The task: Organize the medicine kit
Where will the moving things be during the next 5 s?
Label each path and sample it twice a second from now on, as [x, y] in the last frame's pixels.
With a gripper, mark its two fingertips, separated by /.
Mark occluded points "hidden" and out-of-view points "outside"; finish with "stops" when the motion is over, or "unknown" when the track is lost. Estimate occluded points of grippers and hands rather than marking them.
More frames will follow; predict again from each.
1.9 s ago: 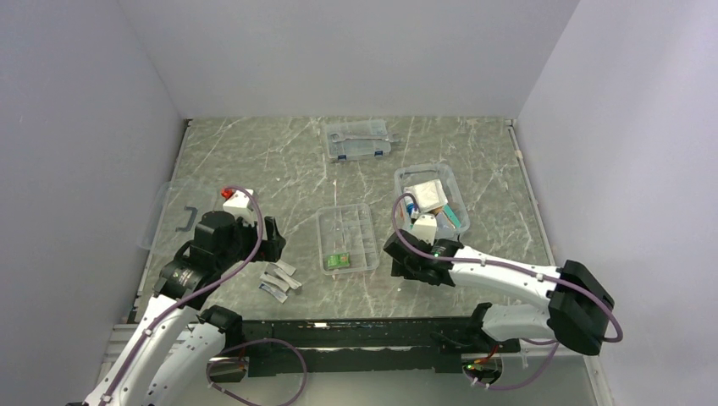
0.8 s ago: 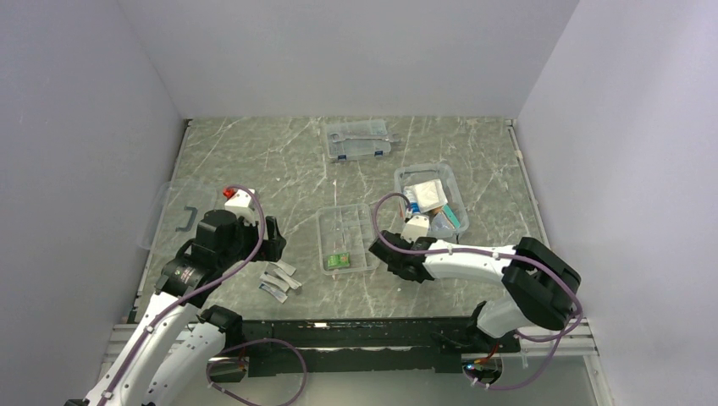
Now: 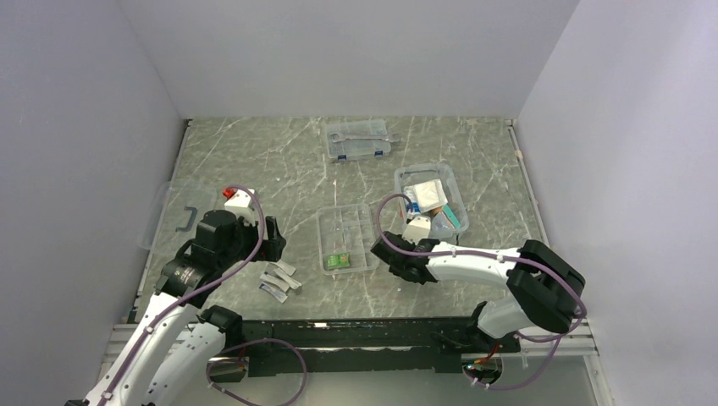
robot's left gripper: [253, 236]/[284, 241] [253, 236]/[284, 241] [252, 236]/[284, 240] [252, 236]/[284, 240] [252, 236]/[284, 240] [252, 236]/[284, 240] [252, 236]/[284, 240] [252, 236]/[284, 240] [235, 237]/[269, 236] [208, 239]/[244, 230] [203, 243]/[239, 233]
robot's right gripper: [398, 264]/[404, 265] [393, 257]/[400, 259] [368, 244]/[375, 245] [352, 253]/[359, 253] [351, 258]/[357, 258] [353, 258]/[360, 258] [351, 257]/[364, 257] [343, 249]/[359, 248] [309, 251]/[335, 238] [285, 274]/[304, 248] [273, 275]/[290, 249]

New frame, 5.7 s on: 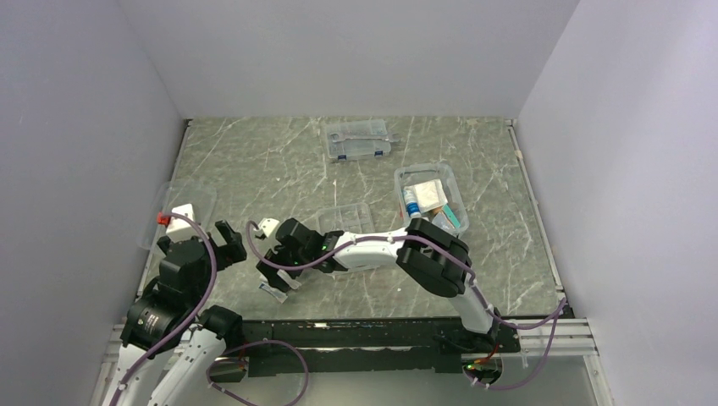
white sachet packets: [279, 282] [279, 282] hidden hidden hidden hidden hidden hidden hidden hidden [334, 233]
robot's right gripper: [270, 285]/[287, 259] [267, 294]/[283, 267] [266, 299]/[282, 271] [269, 294]/[281, 275] [274, 284]/[275, 283] [291, 270]/[291, 269] [315, 225]/[315, 225] [327, 222]/[328, 222] [332, 228]/[332, 228] [328, 228]/[335, 227] [326, 226]/[342, 224]

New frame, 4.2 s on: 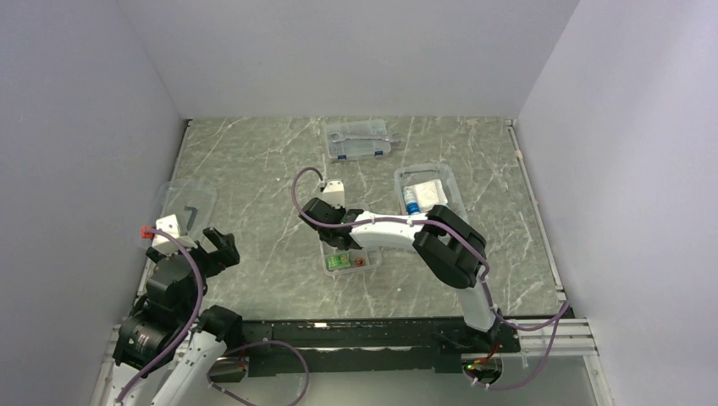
robot's left gripper: [195, 246]/[231, 234] [195, 246]/[231, 234] [195, 245]/[231, 234] [197, 245]/[232, 234] [202, 243]/[237, 233] [214, 240]/[250, 232] [208, 227]/[243, 216] stops
robot's right gripper: [331, 227]/[331, 227] [326, 228]/[339, 226] [324, 219]/[343, 216] [323, 210]/[348, 206] [336, 217]/[353, 213] [344, 227]/[360, 223] [348, 227]/[364, 223] [344, 232]/[357, 229] [344, 231]/[353, 229] stops

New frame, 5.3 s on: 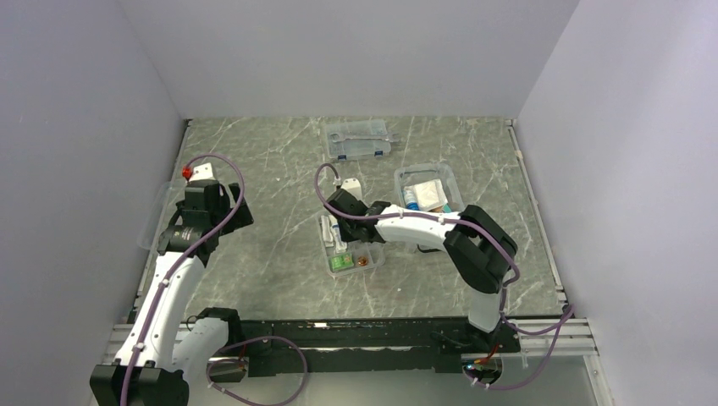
clear divider tray: [349, 239] [342, 224] [338, 206] [357, 177] [403, 165] [424, 173] [432, 179] [432, 188] [432, 195] stops
white sachet packets: [333, 232] [325, 217] [322, 198] [343, 172] [384, 160] [408, 166] [416, 172] [416, 181] [416, 188] stops
small red round tin: [362, 261] [355, 247] [352, 230] [372, 208] [414, 199] [437, 203] [445, 208] [446, 214] [447, 219] stops
small green packet: [342, 261] [333, 248] [331, 230] [350, 206] [390, 196] [415, 202] [424, 208] [426, 215] [426, 221] stops
robot's right gripper: [347, 232]/[350, 231] [339, 216]/[342, 215] [338, 198]/[341, 197] [357, 173]/[361, 172] [402, 160]/[406, 160] [434, 169]/[438, 169] [431, 171]/[434, 170] [432, 181]/[435, 181] [431, 187]/[434, 186] stops

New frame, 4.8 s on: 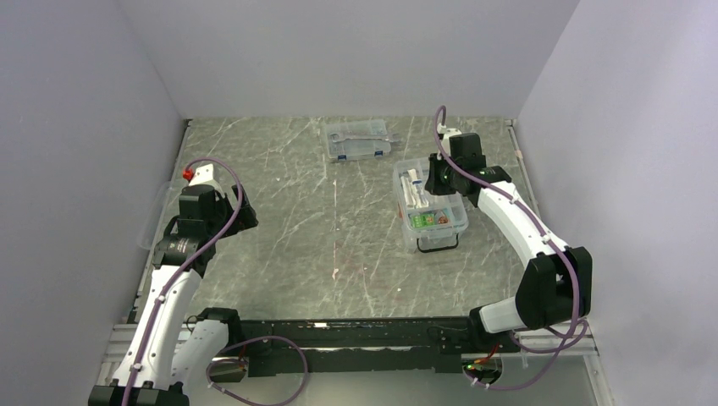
clear divider tray: [430, 196] [429, 199] [429, 200] [427, 205] [427, 205] [427, 205] [427, 205] [418, 207] [408, 209] [390, 218] [380, 224]
clear medicine box with red cross: [431, 205] [431, 205] [430, 206] [427, 212] [427, 212] [427, 212] [427, 212] [418, 214] [408, 216] [390, 224] [380, 230]
white sachet packets: [414, 188] [414, 191] [414, 192] [412, 201] [413, 201] [413, 201] [413, 201] [404, 206] [394, 211] [380, 225] [374, 236]
small red round tin: [443, 220] [443, 221] [443, 222] [443, 229] [443, 229] [443, 229] [443, 229] [437, 228] [431, 228] [421, 226] [413, 225]
small green packet: [424, 221] [423, 221] [423, 222] [423, 230] [423, 230] [423, 230] [423, 230] [419, 233] [415, 236] [411, 240] [408, 242]
robot's right gripper: [426, 187]/[430, 187] [426, 189]/[429, 188] [426, 190]/[429, 189] [424, 199]/[427, 198] [419, 201]/[430, 200] [425, 173]/[443, 173] [458, 163]/[458, 163] [456, 175]/[456, 175] [433, 181]/[433, 181] [390, 183]/[390, 183] [362, 192]/[362, 192]

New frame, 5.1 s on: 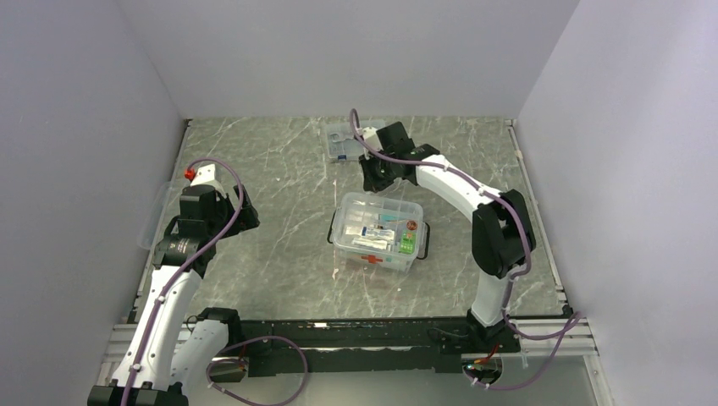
clear divider tray: [379, 225] [379, 225] [379, 225] [379, 225] [376, 225] [362, 223] stops
clear medicine box with red cross: [378, 231] [378, 231] [378, 231] [378, 231] [375, 231] [362, 228] stops
white sachet packets: [374, 238] [374, 238] [374, 238] [373, 238] [371, 237] [359, 235] stops
small red round tin: [412, 225] [412, 225] [412, 225] [412, 225] [408, 223] [393, 217] stops
small green packet: [407, 242] [407, 242] [407, 242] [407, 242] [404, 240] [393, 234] stops
robot's left gripper: [222, 221]/[255, 212] [224, 221]/[256, 212] [226, 221]/[259, 212] [227, 221]/[259, 212] [228, 221]/[261, 214] [227, 221]/[259, 214] [219, 226]/[252, 216] [206, 219]/[240, 210] [197, 223]/[229, 214] [198, 220]/[225, 214] [203, 221]/[224, 217]
robot's right gripper: [365, 188]/[365, 188] [413, 167]/[414, 167] [441, 218]/[441, 218] [437, 246]/[438, 246] [424, 221]/[424, 221] [405, 207]/[405, 207] [404, 191]/[405, 191] [413, 198]/[413, 198] [410, 214]/[411, 214] [409, 220]/[410, 220] [410, 224]/[411, 224]

